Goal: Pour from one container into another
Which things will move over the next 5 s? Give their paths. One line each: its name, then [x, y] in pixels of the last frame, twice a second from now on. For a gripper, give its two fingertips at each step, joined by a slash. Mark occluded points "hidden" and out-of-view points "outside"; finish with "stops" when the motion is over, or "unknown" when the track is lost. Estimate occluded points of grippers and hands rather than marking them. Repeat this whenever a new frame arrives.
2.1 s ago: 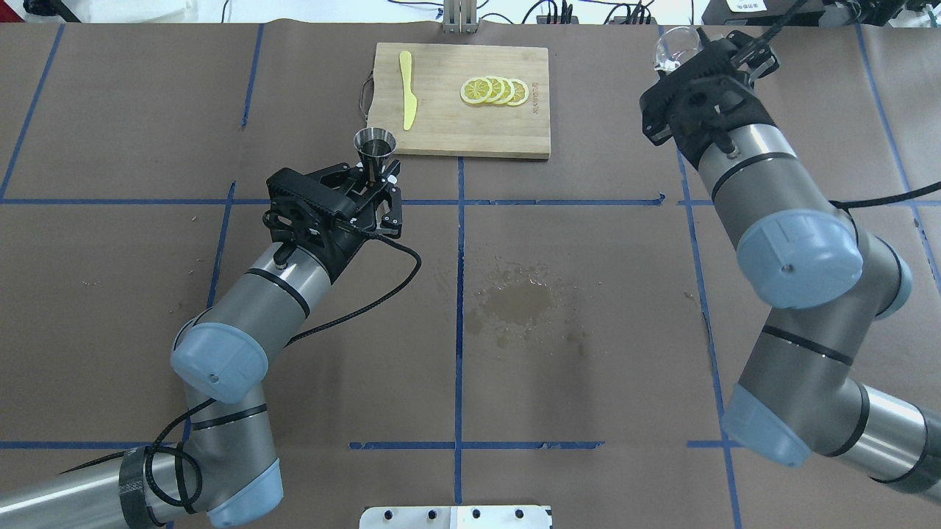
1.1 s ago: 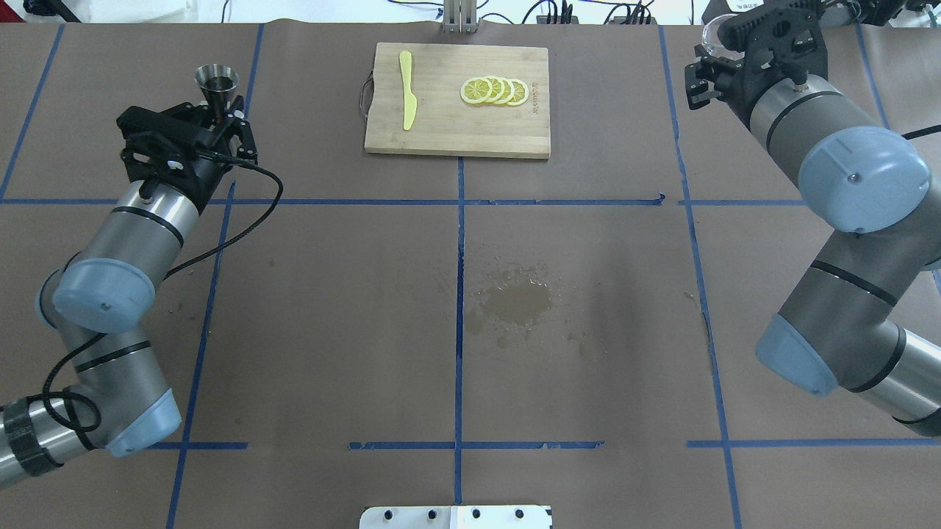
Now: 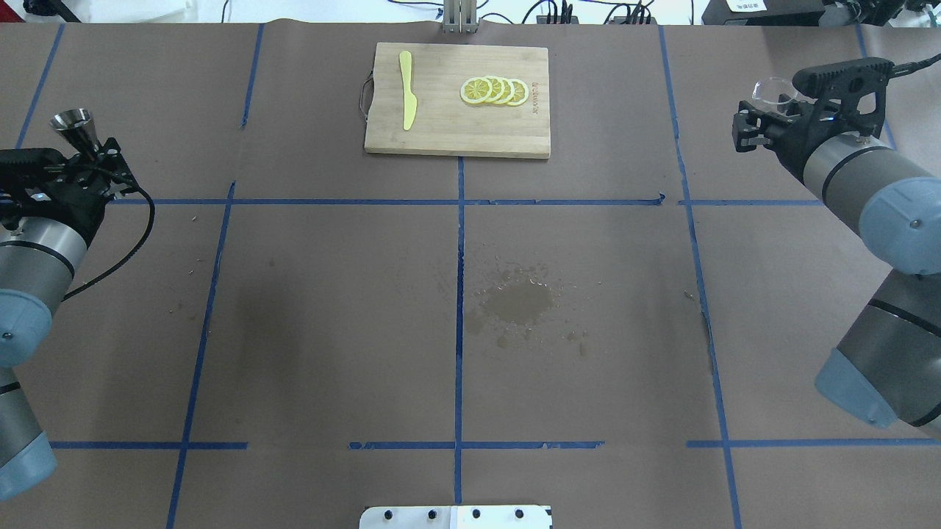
steel jigger: [90, 145] [67, 164] [87, 184] [113, 205] [141, 227] [172, 250] [171, 255] [171, 260] [171, 266] stops
small clear glass beaker: [767, 100] [788, 131] [798, 152] [807, 171] [811, 181] [813, 185] [813, 186] [813, 187] [813, 187] [814, 187] [816, 194]
robot's left gripper: [102, 144]/[115, 143] [77, 165]/[89, 160] [92, 178]/[103, 171] [114, 198]/[125, 192] [138, 219]/[150, 215] [171, 240]/[182, 236] [168, 245]/[180, 241] [165, 247]/[180, 242] [153, 250]/[188, 240] [146, 254]/[198, 237] [131, 263]/[190, 245]
robot's right gripper: [740, 108]/[775, 102] [759, 133]/[792, 130] [766, 164]/[798, 163] [778, 176]/[810, 175] [783, 183]/[815, 182] [784, 186]/[815, 186] [782, 187]/[814, 187] [782, 188]/[813, 187] [782, 188]/[813, 187] [782, 188]/[814, 187] [788, 193]/[820, 192]

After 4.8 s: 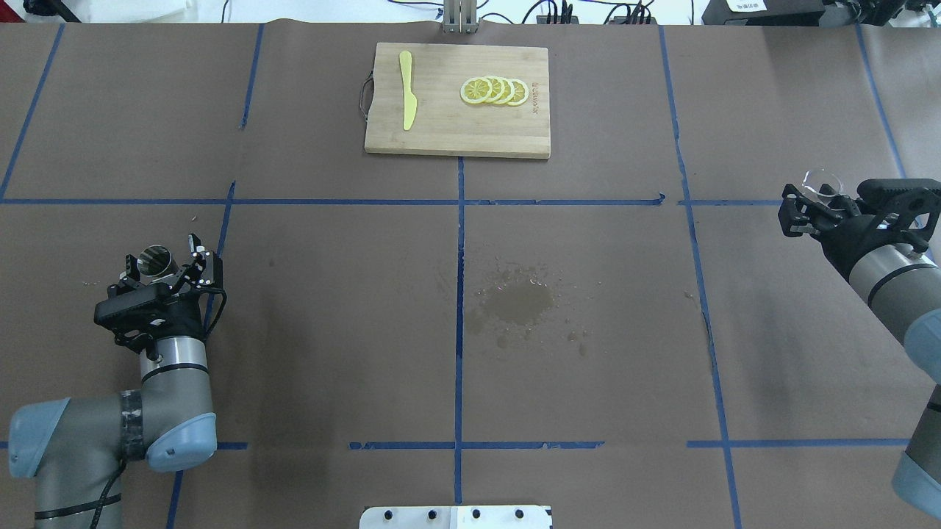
small clear glass beaker: [815, 188] [815, 202] [801, 226] [781, 262] [757, 280] [731, 285] [725, 291] stops
robot's left gripper: [136, 256]/[194, 238] [129, 278]/[189, 260] [131, 295]/[193, 277] [131, 317]/[197, 298] [131, 325]/[202, 307] [129, 322]/[202, 305] [128, 319]/[201, 302] [126, 315]/[200, 298] [129, 311]/[203, 294] [135, 310]/[209, 293] [146, 310]/[221, 295]
robot's right gripper: [785, 189]/[817, 188] [786, 199]/[818, 199] [770, 223]/[801, 223] [756, 255]/[787, 255] [729, 272]/[758, 271] [711, 274]/[740, 273] [708, 279]/[736, 278] [699, 283]/[746, 282] [694, 293]/[747, 291] [722, 309]/[776, 305] [730, 343]/[783, 337]

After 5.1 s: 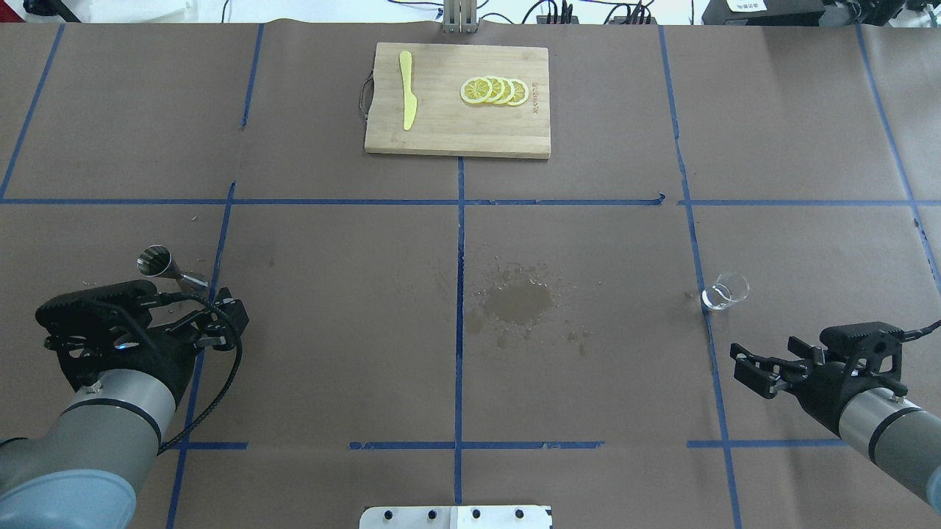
robot's left gripper: [149, 309]/[224, 294] [162, 276]/[241, 272] [145, 221]/[226, 238] [48, 97]/[123, 135] outside outside outside outside outside stops
robot's right gripper: [732, 348]/[785, 341] [753, 351]/[809, 347] [828, 300]/[885, 294] [886, 267]/outside outside outside outside outside outside outside outside

